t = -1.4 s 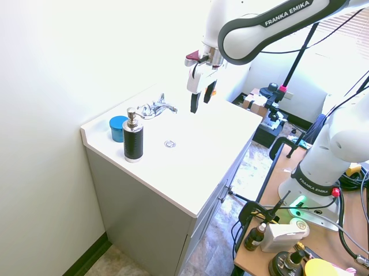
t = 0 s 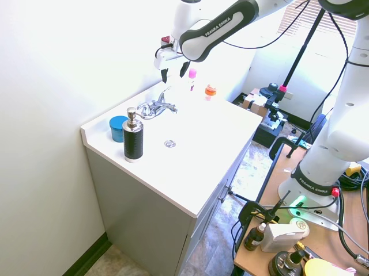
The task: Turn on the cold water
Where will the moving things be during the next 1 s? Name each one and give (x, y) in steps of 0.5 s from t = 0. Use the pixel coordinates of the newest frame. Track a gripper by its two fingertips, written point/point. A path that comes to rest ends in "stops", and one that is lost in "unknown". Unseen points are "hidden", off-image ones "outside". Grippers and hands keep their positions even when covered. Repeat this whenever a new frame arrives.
robot gripper: (165, 83)/(181, 77) (165, 87)/(181, 80) (169, 90)/(184, 84)

